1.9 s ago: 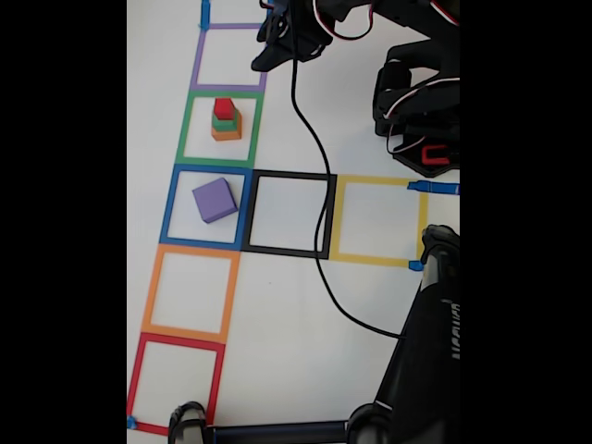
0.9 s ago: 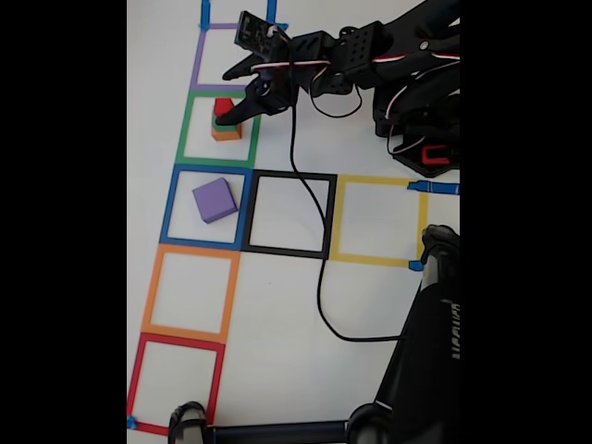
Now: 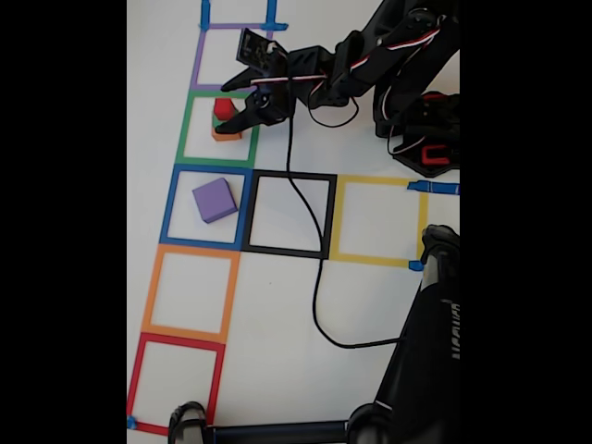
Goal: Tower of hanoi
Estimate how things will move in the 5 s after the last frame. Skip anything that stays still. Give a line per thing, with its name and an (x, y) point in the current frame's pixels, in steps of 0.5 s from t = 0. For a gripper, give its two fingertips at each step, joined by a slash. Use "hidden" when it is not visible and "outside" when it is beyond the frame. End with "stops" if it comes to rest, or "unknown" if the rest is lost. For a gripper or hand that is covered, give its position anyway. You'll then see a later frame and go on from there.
small red cube: (224, 109) (224, 109) (224, 107) (220, 103) (213, 92) (221, 68) (236, 53) (227, 102) (205, 172) (204, 192) (206, 196)
black robot gripper: (216, 130)/(222, 90) (217, 129)/(223, 93) (220, 122)/(225, 94) (218, 114)/(223, 93) (211, 104)/(216, 82) (220, 82)/(223, 56) (239, 70)/(236, 38) (231, 116)/(227, 87) (207, 183)/(204, 160) (206, 203)/(203, 181) (210, 207)/(205, 185)

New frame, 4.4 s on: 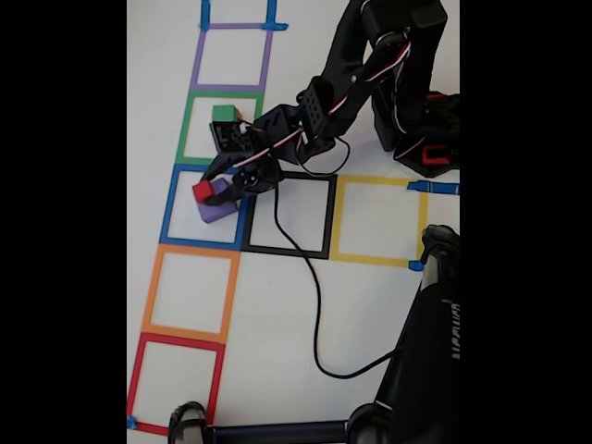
black robot gripper: (205, 202)/(202, 180) (211, 207)/(206, 185) (208, 206)/(204, 183) (209, 208)/(203, 181) (204, 192)/(197, 167) (220, 128)/(218, 114) (262, 54)/(262, 41) (262, 47)/(265, 25) (231, 103)/(239, 62) (215, 127)/(221, 79) (219, 133)/(225, 87)

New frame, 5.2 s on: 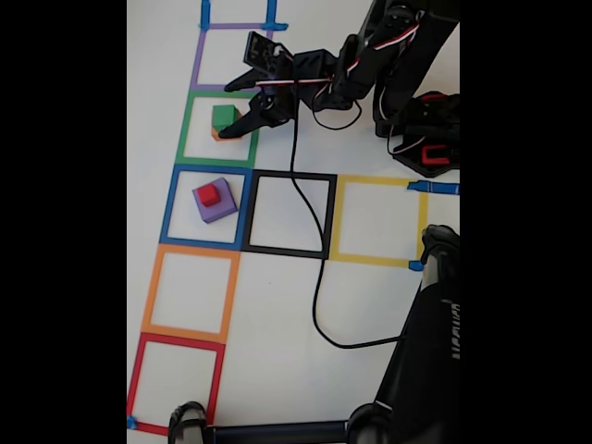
green cube: (225, 117) (225, 117) (225, 117) (225, 117) (224, 117) (224, 110) (224, 92) (225, 74) (237, 34) (250, 8) (246, 35)
black robot gripper: (220, 135)/(226, 90) (223, 141)/(228, 95) (220, 144)/(224, 99) (220, 141)/(224, 101) (221, 134)/(226, 102) (222, 124)/(227, 96) (223, 106)/(229, 78) (223, 89)/(230, 61) (236, 46)/(243, 26) (249, 18)/(257, 5) (240, 46)/(254, 24)

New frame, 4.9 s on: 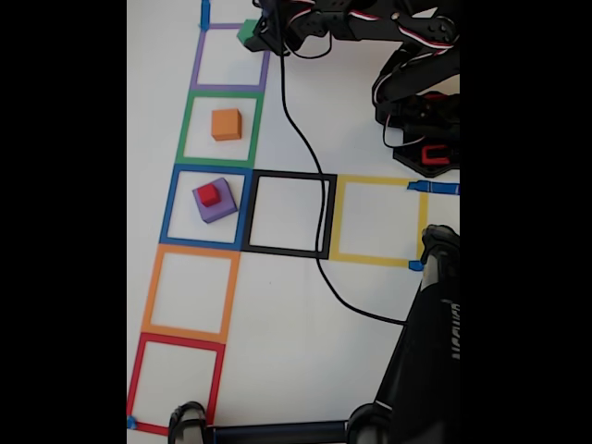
green cube: (250, 34) (239, 46) (240, 57) stops
black robot gripper: (245, 44)/(258, 23) (233, 57)/(247, 34) (235, 68)/(248, 45) (234, 69)/(249, 44) (228, 67)/(245, 36) (240, 58)/(249, 36) (255, 53)/(256, 38) (268, 72)/(265, 56) (239, 132)/(235, 115) (229, 180)/(222, 147) (233, 202)/(220, 157)

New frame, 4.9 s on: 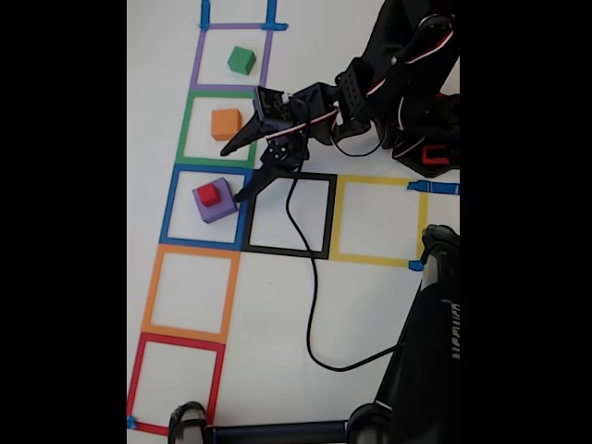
small red cube: (209, 194) (209, 194) (209, 194) (209, 194) (209, 194) (208, 190) (193, 174) (216, 106) hidden (249, 0) (244, 31)
black robot gripper: (235, 200)/(222, 154) (225, 211)/(211, 167) (215, 222)/(201, 179) (214, 225)/(200, 183) (208, 213)/(201, 183) (205, 202)/(203, 181) (191, 187)/(188, 164) (212, 120)/(212, 93) (246, 1)/(251, 0) (244, 7)/(253, 0) (237, 42)/(250, 20)

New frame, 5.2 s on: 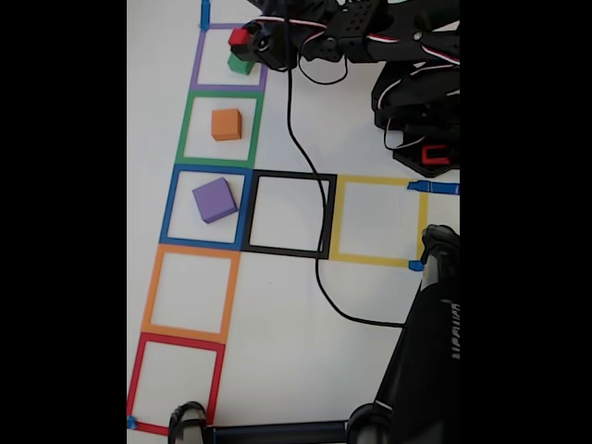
small red cube: (239, 39) (238, 42) (242, 47) (240, 47) stops
black robot gripper: (232, 50)/(245, 29) (230, 51)/(242, 31) (234, 55)/(246, 37) (232, 55)/(244, 37) (230, 56)/(242, 37) (225, 59)/(239, 36) (217, 50)/(231, 25) (222, 32)/(229, 15) (251, 16)/(254, 7) (260, 45)/(265, 24) (253, 85)/(258, 47)

